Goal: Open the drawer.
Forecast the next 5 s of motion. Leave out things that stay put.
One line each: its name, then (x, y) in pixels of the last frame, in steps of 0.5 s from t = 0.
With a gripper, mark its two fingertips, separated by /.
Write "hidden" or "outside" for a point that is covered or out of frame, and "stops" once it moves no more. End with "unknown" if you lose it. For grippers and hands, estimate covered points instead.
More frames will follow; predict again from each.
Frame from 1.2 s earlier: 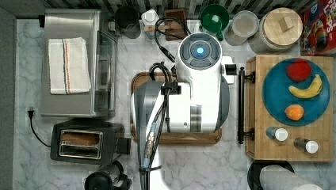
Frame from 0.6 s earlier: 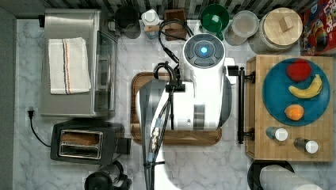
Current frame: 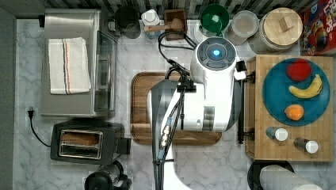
wooden drawer with black handle: (277, 107) (277, 107) (277, 107) (277, 107) (277, 107) (277, 107) (277, 107) (277, 107) (277, 107) (275, 107) (267, 107)
gripper: (215, 98)/(191, 86) (228, 95)/(203, 91) (248, 93)/(222, 91) (258, 91)/(231, 89) (254, 91)/(229, 89) (247, 92)/(224, 91) (251, 93)/(228, 92) (251, 96)/(228, 93) (247, 101)/(225, 98) (246, 102)/(224, 99) (243, 102)/(222, 96)

